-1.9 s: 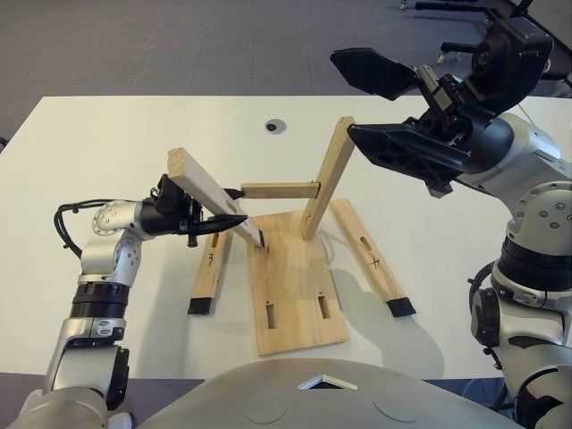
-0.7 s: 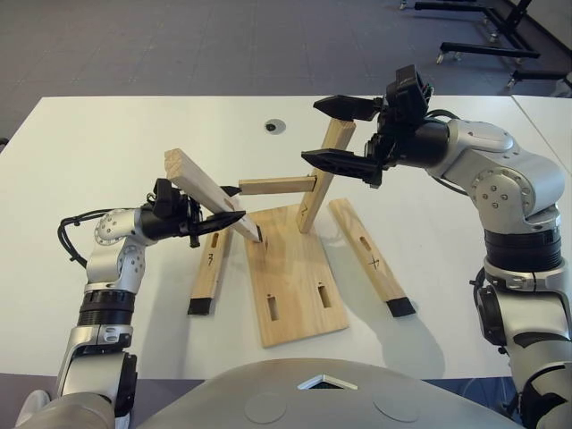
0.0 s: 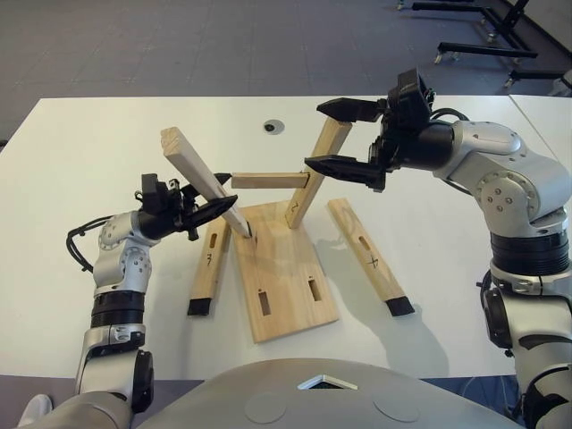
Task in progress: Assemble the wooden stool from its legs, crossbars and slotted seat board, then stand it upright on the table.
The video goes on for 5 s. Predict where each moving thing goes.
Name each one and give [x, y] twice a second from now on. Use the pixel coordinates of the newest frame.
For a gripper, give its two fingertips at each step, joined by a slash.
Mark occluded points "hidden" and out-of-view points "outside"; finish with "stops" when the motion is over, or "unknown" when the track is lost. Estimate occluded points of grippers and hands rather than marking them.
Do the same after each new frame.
slotted wooden seat board: [282, 269] [280, 269] [282, 261] [282, 262] [284, 266] [286, 271] [288, 274] [288, 274] [290, 275] [293, 281] [295, 288]
wooden stool leg: [205, 182] [204, 183] [205, 178] [207, 179] [211, 181] [214, 184] [217, 186] [219, 186] [221, 186] [229, 190] [237, 195]
wooden leg marked 2: [318, 166] [311, 167] [307, 159] [311, 160] [317, 166] [323, 171] [328, 176] [329, 176] [331, 177] [337, 184] [343, 190]
short wooden crossbar: [270, 181] [261, 185] [260, 177] [263, 177] [267, 181] [272, 186] [276, 189] [277, 189] [279, 190] [284, 198] [289, 206]
left gripper: [239, 197]/[232, 175] [235, 195]/[229, 176] [237, 189]/[231, 171] [240, 191]/[232, 172] [242, 195]/[236, 175] [245, 200]/[240, 178] [248, 203]/[243, 181] [249, 203]/[245, 181] [251, 203]/[247, 181] [259, 208]/[256, 186] [267, 214]/[264, 193]
right gripper: [304, 160]/[316, 107] [298, 171]/[307, 114] [285, 185]/[290, 130] [299, 126]/[315, 84] [312, 116]/[318, 65] [325, 106]/[322, 46] [307, 99]/[300, 27] [247, 144]/[229, 75] [255, 180]/[225, 127] [266, 192]/[233, 145] [254, 160]/[228, 93]

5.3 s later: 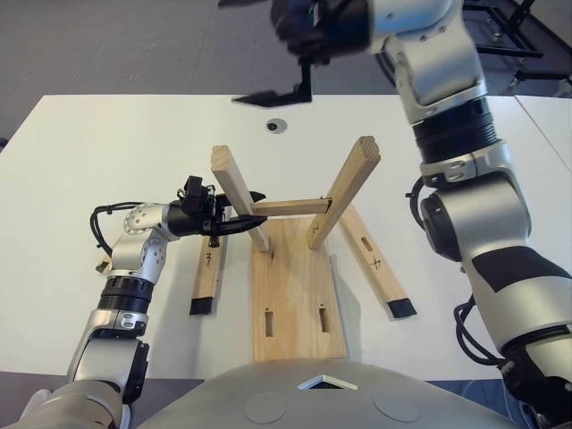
slotted wooden seat board: [296, 289] [296, 290] [295, 291] [305, 296] [281, 301] [282, 299] [282, 299] [282, 299] [279, 302] [277, 302] [270, 303]
wooden stool leg: [240, 198] [235, 200] [232, 202] [229, 209] [221, 203] stops
wooden leg marked 2: [344, 190] [341, 191] [340, 191] [336, 188] [336, 204] [332, 201] [331, 201] [331, 201] [331, 203] [328, 204] [326, 206]
short wooden crossbar: [290, 207] [287, 210] [284, 211] [282, 214] [277, 219] [277, 216] [277, 216] [277, 216] [277, 217] [276, 218] [272, 218]
left gripper: [268, 217]/[266, 197] [266, 221]/[264, 199] [264, 223]/[261, 202] [264, 232]/[262, 209] [254, 231]/[256, 207] [253, 214]/[250, 177] [205, 159]/[187, 113] [250, 38]/[220, 7] [266, 85]/[241, 60] [269, 97]/[247, 73] [244, 69]/[220, 53]
right gripper: [231, 100]/[217, 4] [409, 132]/[424, 98] [367, 164]/[367, 122] [347, 186]/[349, 137] [349, 198]/[352, 153] [358, 180]/[364, 137] [389, 121]/[396, 68] [310, 143]/[324, 63] [321, 146]/[331, 75] [288, 173]/[299, 100] [375, 52]/[375, 21]

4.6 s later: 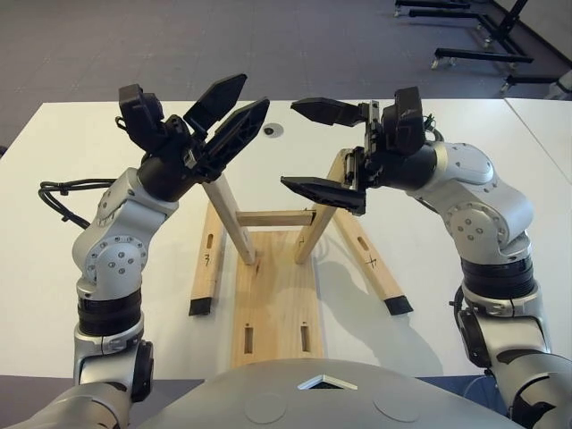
short wooden crossbar: hidden hidden hidden [124, 244] [124, 244] [124, 244] [124, 244] [124, 244] [119, 243] [125, 242] [152, 205]
left gripper: [269, 98]/[247, 74] [238, 62]/[213, 48] [158, 83]/[124, 81] [127, 104]/[86, 104] [154, 122]/[112, 114] [161, 141]/[120, 132] [162, 168]/[124, 160] [136, 223]/[99, 220] [132, 255]/[97, 252] [140, 257]/[109, 255] [155, 219]/[140, 219]
right gripper: [280, 180]/[290, 105] [399, 20]/[396, 0] [422, 9]/[428, 0] [440, 2]/[452, 0] [448, 0]/[462, 0] [443, 7]/[460, 8] [425, 26]/[447, 27] [410, 65]/[437, 72] [390, 71]/[416, 77] [385, 69]/[410, 73] [385, 58]/[404, 63]

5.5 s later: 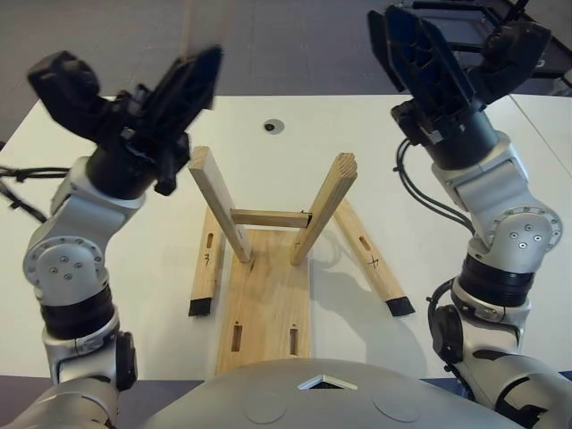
short wooden crossbar: [204, 31] [325, 73] [327, 66] [334, 77] [382, 70] [414, 122] [395, 196] [383, 212] [383, 215] stops
left gripper: [221, 46]/[204, 51] [304, 124]/[286, 114] [303, 122]/[284, 114] [306, 135]/[288, 124] [216, 85]/[201, 77] [115, 72]/[88, 71] [98, 90]/[70, 90] [97, 78]/[68, 80] [110, 64]/[83, 63] [116, 69]/[89, 67] [122, 73]/[95, 72]
right gripper: [390, 6]/[371, 11] [327, 8]/[307, 0] [332, 3]/[322, 0] [336, 0]/[329, 0] [396, 17]/[395, 15] [408, 82]/[417, 77] [384, 167]/[393, 163] [374, 184]/[383, 181] [377, 186]/[386, 183] [374, 187]/[383, 185] [372, 188]/[381, 186]

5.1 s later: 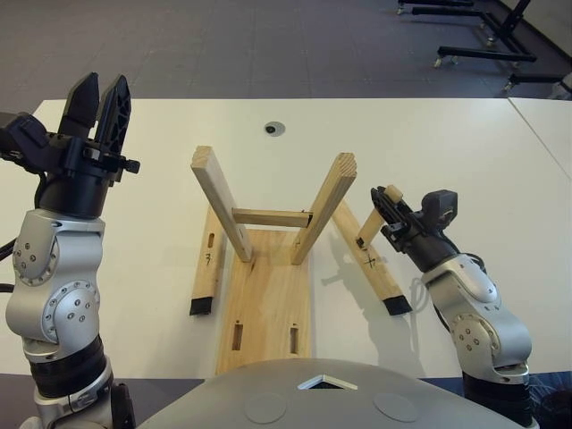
short wooden crossbar: [379, 217] [380, 213] [382, 209] [390, 193] [393, 189] [388, 190] stops
wooden leg marked 4: [367, 255] [370, 248] [373, 242] [379, 225] stops
left gripper: [123, 74]/[97, 72] [125, 70]/[98, 67] [127, 65]/[100, 62] [133, 63]/[106, 60] [133, 62]/[106, 59] [126, 64]/[99, 61] [126, 73]/[100, 70] [131, 77]/[105, 75] [130, 82]/[104, 80] [123, 90]/[96, 88] [133, 90]/[107, 88]
right gripper: [372, 189]/[381, 186] [373, 185]/[382, 183] [374, 182]/[383, 180] [383, 169]/[398, 167] [383, 151]/[415, 148] [382, 72]/[428, 61] [366, 71]/[410, 56] [364, 84]/[406, 72] [388, 148]/[423, 143] [407, 201]/[441, 195] [365, 240]/[395, 230]

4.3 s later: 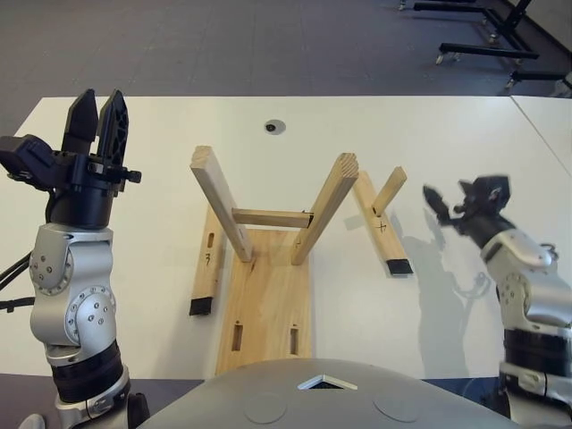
short wooden crossbar: [389, 191] [388, 192] [388, 192] [393, 191] [398, 190] [410, 192] [420, 207] [423, 208] [417, 198] [390, 181] [379, 178]
wooden leg marked 4: [380, 222] [379, 222] [379, 222] [380, 222] [382, 221] [385, 220] [392, 217] [394, 211] [392, 204] [362, 192] [352, 189]
left gripper: [119, 89]/[92, 88] [129, 90]/[103, 88] [141, 85]/[115, 83] [150, 82]/[124, 79] [150, 79]/[123, 75] [145, 79]/[118, 76] [141, 82]/[114, 79] [137, 85]/[110, 83] stops
right gripper: [424, 186]/[459, 181] [382, 225]/[413, 216] [368, 241]/[399, 231] [369, 235]/[396, 227] [354, 185]/[381, 175] [355, 211]/[388, 193] [372, 226]/[399, 208] [383, 230]/[406, 214] [389, 223]/[408, 210] [356, 209]/[373, 193] [353, 192]/[376, 173]

